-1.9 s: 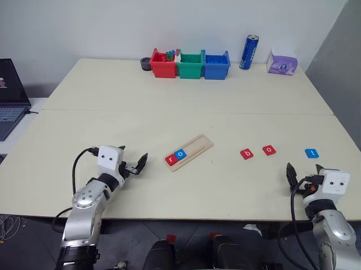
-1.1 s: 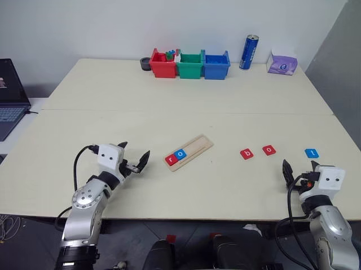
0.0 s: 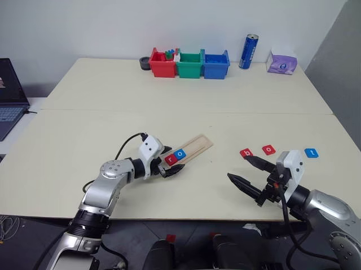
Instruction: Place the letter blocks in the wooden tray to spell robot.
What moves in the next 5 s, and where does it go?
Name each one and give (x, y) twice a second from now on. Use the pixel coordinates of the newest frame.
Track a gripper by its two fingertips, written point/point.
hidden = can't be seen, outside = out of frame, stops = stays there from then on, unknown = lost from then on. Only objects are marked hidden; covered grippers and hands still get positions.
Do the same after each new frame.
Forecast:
wooden tray: (188, 153) (188, 153) (187, 155) (207, 176) (224, 181) (225, 182) (223, 182) stops
red letter r block: (171, 160) (171, 160) (169, 161) (185, 176) (201, 176) (202, 177) (200, 179) stops
blue letter o block: (179, 154) (179, 154) (178, 156) (197, 175) (213, 177) (213, 178) (212, 180) stops
red letter b block: (246, 154) (246, 154) (246, 154) (250, 155) (250, 155) (250, 155) (248, 154) (248, 154) (247, 154) (254, 163) (264, 175)
left gripper: (172, 148)/(185, 164) (171, 150)/(184, 165) (170, 152)/(182, 168) (191, 167)/(194, 188) (208, 168)/(209, 190) (209, 169)/(209, 194) (200, 159)/(203, 182) (179, 155)/(183, 178) (168, 160)/(172, 185) (173, 162)/(175, 188) (180, 163)/(181, 191)
right gripper: (245, 156)/(227, 173) (243, 160)/(227, 177) (240, 157)/(224, 174) (256, 174)/(239, 195) (260, 188)/(245, 211) (261, 186)/(245, 209) (266, 173)/(251, 195) (263, 150)/(244, 163) (255, 148)/(239, 156) (260, 158)/(247, 165) (269, 169)/(257, 176)

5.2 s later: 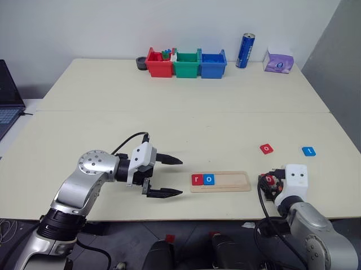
red letter b block: (268, 179) (268, 179) (268, 180) (261, 177) (242, 173) (224, 180) stops
left gripper: (183, 163)/(183, 192) (184, 163)/(184, 192) (184, 164)/(185, 192) (179, 163)/(180, 191) (169, 163)/(170, 190) (170, 165)/(171, 193) (170, 166)/(171, 194) (172, 166)/(173, 193) (177, 163)/(178, 190) (181, 160)/(183, 187) (183, 159)/(184, 186)
right gripper: (273, 174)/(261, 180) (280, 164)/(265, 173) (270, 170)/(262, 188) (259, 170)/(257, 184) (240, 166)/(239, 179) (222, 173)/(222, 187) (221, 171)/(221, 186) (221, 162)/(221, 187) (259, 145)/(245, 161) (278, 143)/(260, 150) (275, 146)/(263, 152)

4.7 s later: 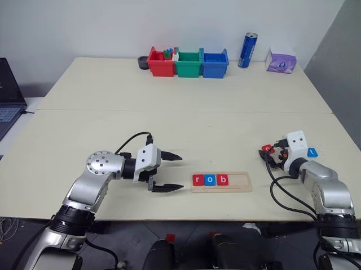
red letter o block: (268, 150) (273, 152) (274, 173) (275, 182) (274, 182) (273, 183) (260, 181) (247, 179) (240, 179) (237, 180) (236, 180)
left gripper: (182, 159)/(184, 186) (183, 159)/(184, 186) (184, 161)/(184, 188) (185, 161)/(185, 188) (185, 160)/(186, 188) (185, 161)/(185, 189) (180, 165)/(181, 192) (177, 166)/(179, 193) (178, 165)/(180, 191) stops
right gripper: (273, 145)/(259, 150) (276, 147)/(266, 153) (278, 168)/(267, 173) (281, 174)/(265, 180) (281, 174)/(270, 191) (275, 176)/(270, 192) (260, 174)/(258, 186) (247, 172)/(245, 185) (238, 172)/(237, 185) (236, 165)/(236, 182) (243, 171)/(242, 180)

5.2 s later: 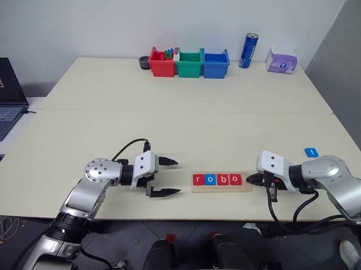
blue letter t block: (311, 152) (311, 152) hidden hidden (311, 153) (311, 153) (296, 166) (282, 179) (278, 181) (279, 182) (269, 178)
right gripper: (246, 178)/(246, 181) (240, 181)/(240, 183) (265, 163)/(258, 166) (290, 145)/(277, 150) (311, 145)/(295, 150) (315, 147)/(304, 154) (304, 152)/(289, 156) (293, 157)/(275, 159) (286, 171)/(271, 186) (280, 173)/(272, 193) (270, 172)/(266, 184)

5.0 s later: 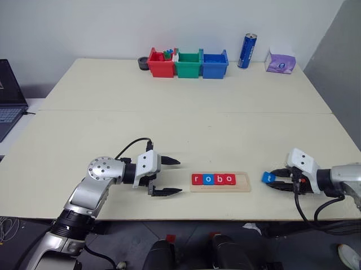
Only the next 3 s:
blue letter t block: (269, 178) (245, 180) (243, 180) stops
right gripper: (270, 172)/(266, 184) (245, 173)/(244, 186) (242, 173)/(242, 187) (241, 170)/(241, 187) (241, 169)/(241, 187) (244, 173)/(243, 184) (246, 177)/(245, 181)

